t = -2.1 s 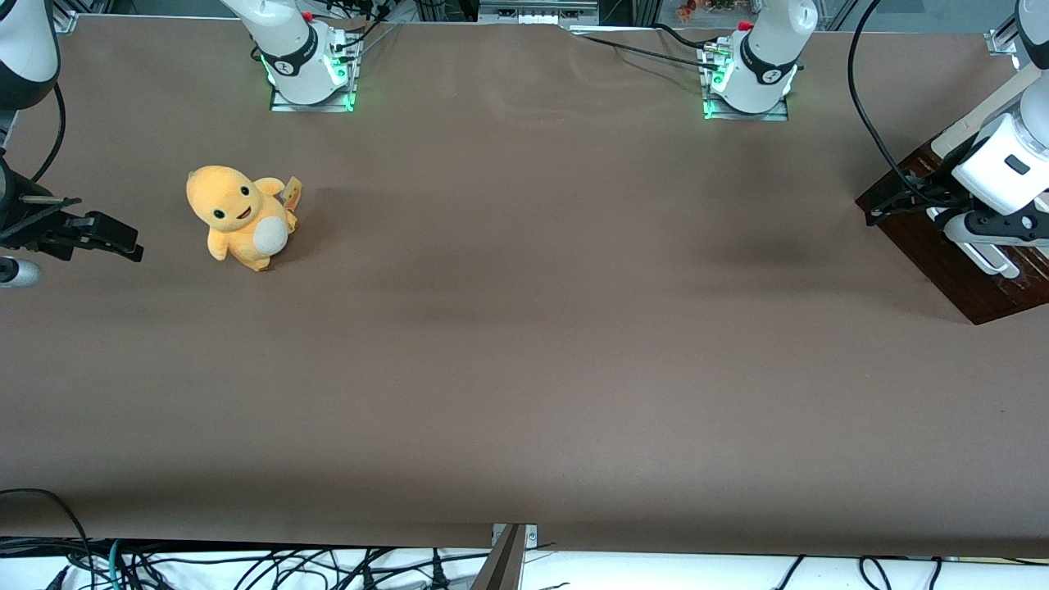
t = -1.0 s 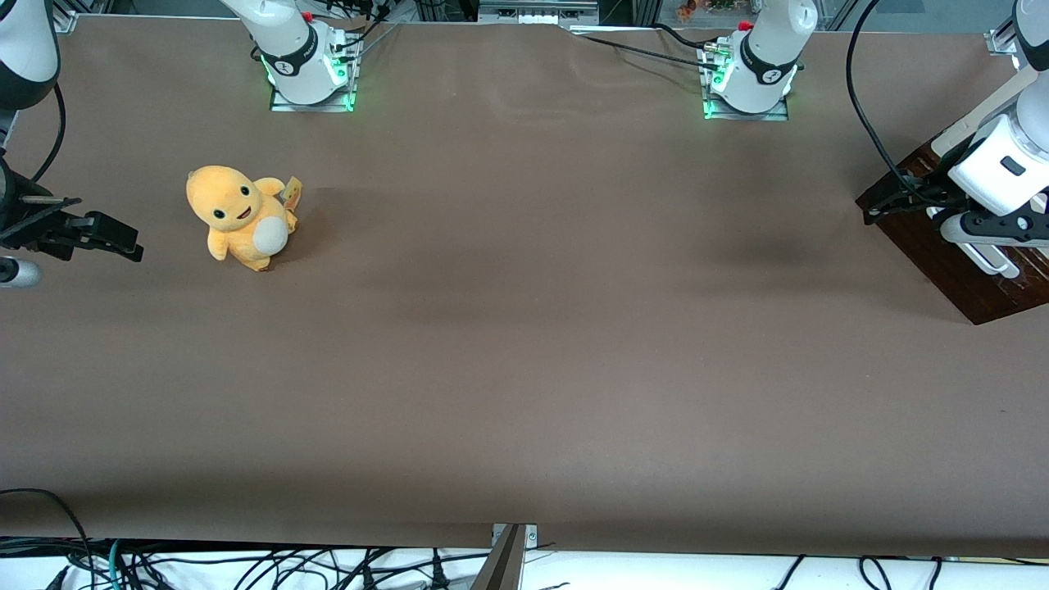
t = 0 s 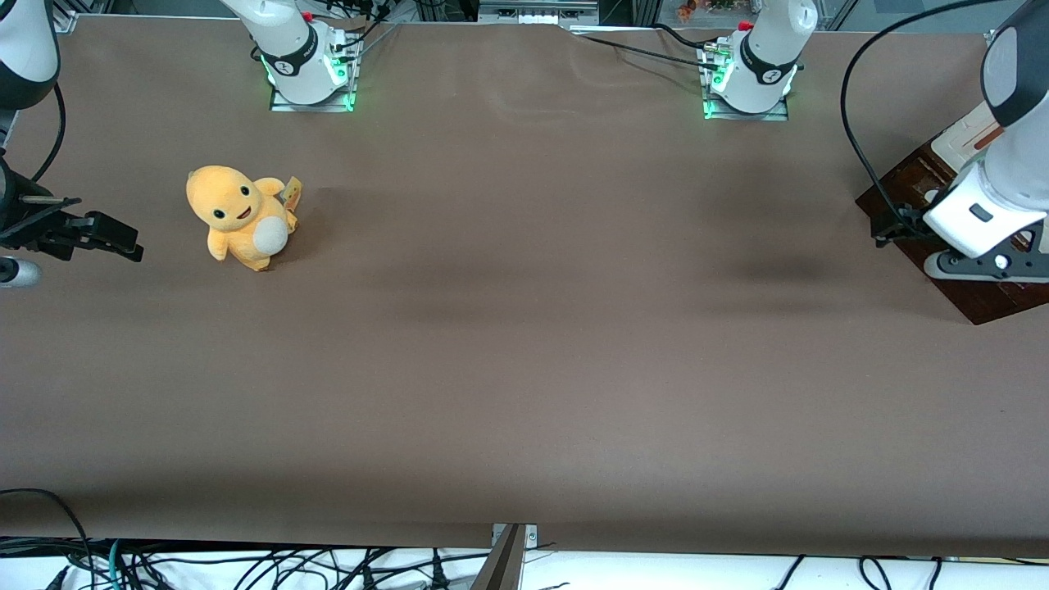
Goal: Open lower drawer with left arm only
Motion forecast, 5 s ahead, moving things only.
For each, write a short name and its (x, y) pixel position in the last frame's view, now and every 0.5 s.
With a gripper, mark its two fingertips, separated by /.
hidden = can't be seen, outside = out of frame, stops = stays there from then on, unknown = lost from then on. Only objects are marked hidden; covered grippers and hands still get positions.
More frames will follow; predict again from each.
dark wooden lower drawer with white handle: (993, 220) (993, 220) (993, 220) (993, 220) (993, 220) (993, 220) (993, 220) (993, 220) (990, 222) (981, 227) (969, 235)
gripper: (882, 242)/(951, 244) (928, 251)/(1003, 247) (915, 246)/(979, 234) (907, 247)/(952, 232) (935, 239)/(977, 221) (943, 239)/(975, 222) (954, 236)/(972, 226) (959, 234)/(966, 230) (958, 234)/(965, 230) (947, 242)/(955, 238) (933, 252)/(941, 248)

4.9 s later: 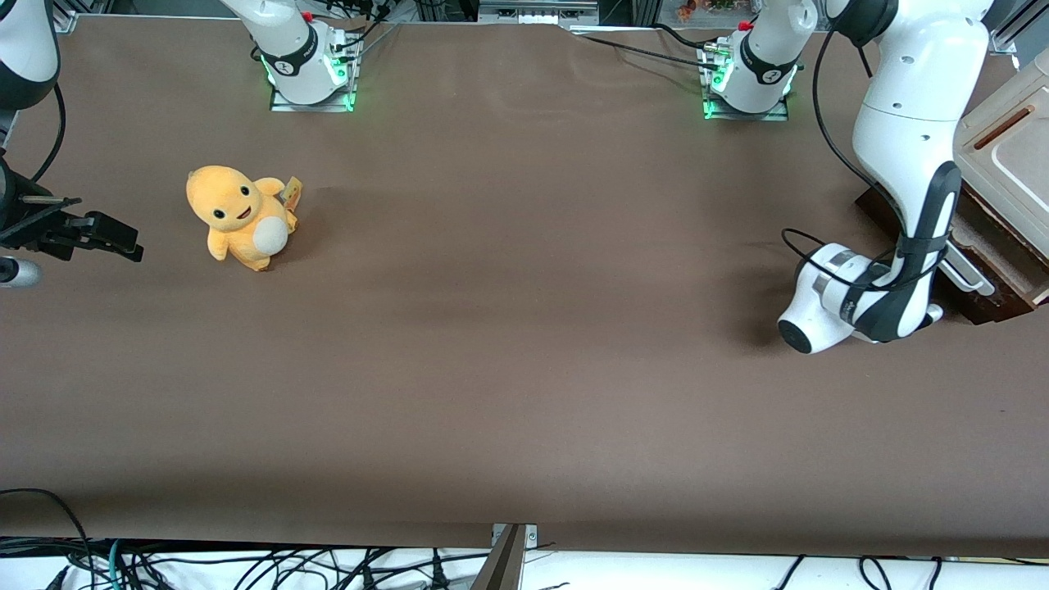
gripper: (936, 250)/(943, 246) (928, 257)/(935, 253) (928, 257)/(935, 253) (927, 258)/(934, 254) (926, 259)/(933, 254) (912, 269)/(943, 251) (896, 284)/(939, 262) (889, 286)/(947, 265) (861, 275)/(924, 258) (872, 250)/(939, 248) (865, 227)/(930, 228)

